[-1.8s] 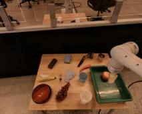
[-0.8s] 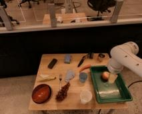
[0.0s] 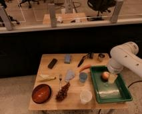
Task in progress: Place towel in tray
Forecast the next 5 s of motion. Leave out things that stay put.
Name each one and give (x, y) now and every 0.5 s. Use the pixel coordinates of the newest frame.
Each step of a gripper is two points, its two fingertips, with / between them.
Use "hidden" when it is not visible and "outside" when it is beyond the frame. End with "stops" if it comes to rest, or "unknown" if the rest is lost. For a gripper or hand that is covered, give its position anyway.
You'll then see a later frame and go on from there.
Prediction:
robot's right gripper: (110, 83)/(106, 67) (110, 83)/(106, 67) (109, 78)/(102, 63) (106, 67)/(94, 56) (105, 65)/(93, 55) (101, 63)/(88, 55) (93, 63)/(79, 60) (85, 67)/(73, 64) (84, 70)/(73, 67) (84, 68)/(73, 64) (82, 68)/(71, 65)

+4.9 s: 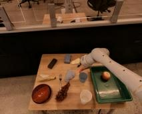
light blue-gray towel: (70, 76) (70, 76) (70, 76) (70, 76) (70, 76) (69, 76) (69, 76) (69, 76) (73, 70) (82, 62) (91, 60)
robot's right gripper: (83, 68)/(71, 64) (82, 68)/(70, 65) (82, 70)/(70, 68) (81, 73)/(69, 72) (78, 73)/(66, 73) (76, 74)/(64, 74) (73, 73)/(64, 73) (73, 74)/(71, 74) (76, 69)/(75, 69) (86, 59)/(85, 59) (96, 58)/(96, 57)

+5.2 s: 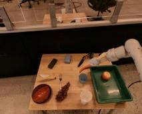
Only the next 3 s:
light blue-gray towel: (94, 62) (95, 64) (97, 66) (99, 69) (102, 74) (110, 78) (113, 79)
robot's right gripper: (98, 61)/(98, 61) (100, 65)/(99, 65) (101, 65)/(101, 65) (105, 68)/(105, 67) (107, 75)/(106, 74) (119, 80)/(111, 74) (122, 82)/(112, 74)

